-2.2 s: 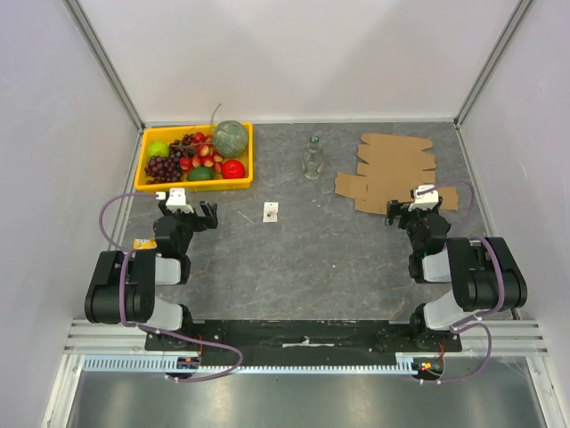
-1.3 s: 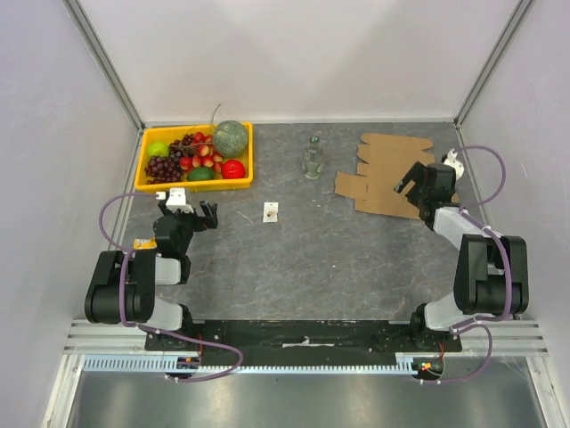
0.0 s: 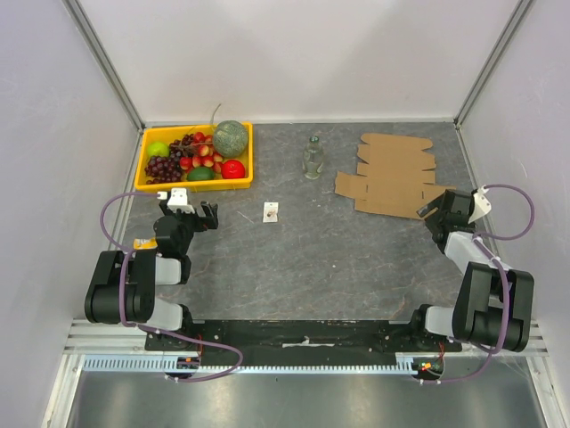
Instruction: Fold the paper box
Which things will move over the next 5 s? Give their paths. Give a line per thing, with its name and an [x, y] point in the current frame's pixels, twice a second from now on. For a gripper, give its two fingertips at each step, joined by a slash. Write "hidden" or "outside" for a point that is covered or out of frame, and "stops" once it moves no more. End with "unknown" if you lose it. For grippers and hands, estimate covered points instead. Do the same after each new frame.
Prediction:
brown cardboard box blank: [395, 177] [395, 177] [395, 177] [398, 175] [400, 173] [395, 185] [368, 201] [335, 220] [314, 239] [296, 263] [282, 281]
robot's right gripper: [427, 213]/[442, 231] [427, 212]/[437, 226] [427, 214]/[432, 221] [428, 213]/[428, 213] [431, 204]/[431, 204] [422, 217]/[422, 217] [388, 231]/[388, 231] [372, 244]/[372, 244] [361, 246]/[361, 246] [347, 249]/[347, 249] [350, 222]/[362, 218]

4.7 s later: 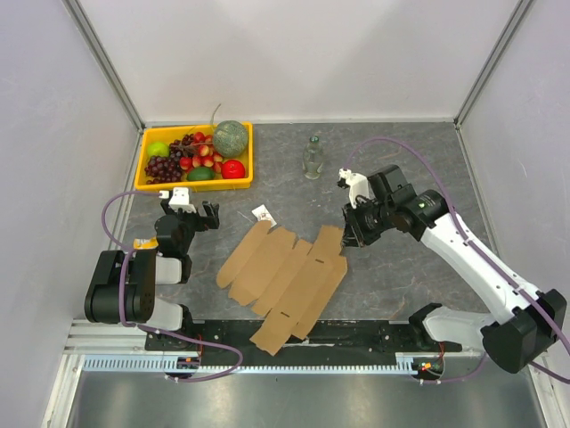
robot's left gripper: [191, 202]/[216, 204] [191, 202]/[216, 204] [197, 199]/[224, 202] [212, 193]/[239, 194] [253, 215]/[264, 219] [263, 224]/[272, 227] [274, 238]/[274, 238] [278, 254]/[278, 254] [284, 264]/[284, 264] [287, 269]/[287, 269] [297, 235]/[301, 237]
robot's right gripper: [343, 244]/[344, 243] [348, 220]/[366, 217] [348, 251]/[368, 253] [347, 259]/[364, 264] [338, 267]/[354, 272] [330, 275]/[348, 280] [329, 283]/[343, 289] [324, 282]/[335, 289] [326, 282]/[334, 286] [328, 281]/[328, 282] [336, 240]/[336, 240]

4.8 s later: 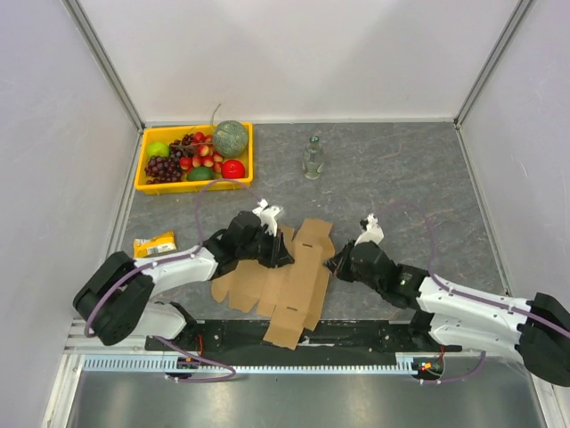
brown cardboard box blank: [277, 276] [291, 276] [305, 275] [309, 277] [310, 280] [312, 283] [314, 273] [317, 258] [319, 257] stops
robot's left gripper: [291, 260]/[293, 260] [292, 232]/[296, 235] [290, 258]/[291, 258] [301, 278]/[301, 278] [306, 276]/[306, 276] [307, 276]/[307, 276] [307, 275]/[307, 275] [295, 248]/[302, 252] [265, 223]/[273, 224] [266, 200]/[273, 201] [275, 201]/[278, 202]
robot's right gripper: [326, 262]/[326, 262] [344, 237]/[344, 237] [339, 235]/[345, 233] [342, 253]/[354, 251] [347, 265]/[359, 266] [351, 272]/[359, 273] [358, 266]/[358, 266] [350, 236]/[350, 236] [343, 228]/[343, 228] [347, 232]/[347, 232] [344, 226]/[344, 226]

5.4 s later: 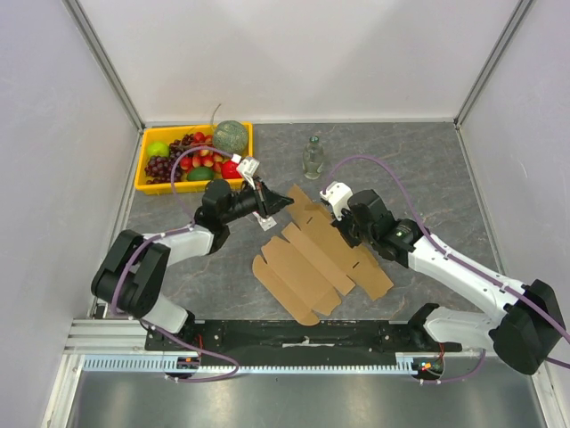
robot's left gripper: [293, 200]/[293, 200] [308, 201]/[308, 201] [312, 208]/[312, 208] [320, 217]/[320, 217] [322, 218]/[322, 218] [290, 213]/[290, 213] [280, 224]/[280, 224] [287, 229]/[287, 229] [295, 233]/[295, 233] [302, 242]/[302, 242] [304, 251]/[304, 251]

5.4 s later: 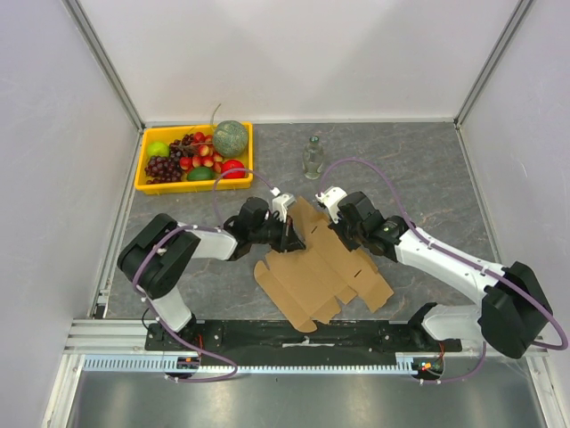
brown cardboard box blank: [322, 264] [328, 266] [334, 268] [333, 272] [332, 273] [332, 273] [332, 274] [330, 276] stops
robot's left gripper: [305, 246]/[305, 246] [279, 212]/[280, 212] [273, 193]/[276, 193] [272, 191]/[280, 191] [289, 210]/[291, 210] [288, 229]/[290, 230] [294, 230]/[296, 233] [293, 239]/[295, 242] [295, 241]/[296, 244] [296, 249]/[297, 252] [293, 248]/[295, 254]

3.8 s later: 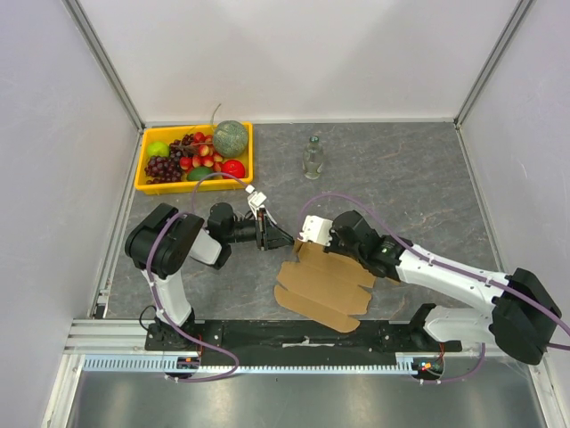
brown cardboard box blank: [330, 281] [330, 281] [329, 280] [329, 280] [327, 281] [326, 281] [323, 282] [316, 283] [310, 284] stops
robot's left gripper: [293, 239]/[295, 242] [296, 248]/[297, 251] [294, 249]/[296, 253] [294, 240]/[298, 250] [294, 241]/[302, 255] [296, 241]/[307, 256] [293, 240]/[305, 251] [296, 243]/[300, 247] stops
robot's right gripper: [340, 233]/[340, 233] [339, 231]/[339, 231] [334, 232]/[334, 232] [332, 235]/[332, 235] [330, 237]/[330, 237] [327, 239]/[327, 239] [325, 241]/[325, 241] [322, 247]/[322, 244] [315, 250]/[317, 244] [306, 250]/[312, 237] [305, 241]/[315, 228]

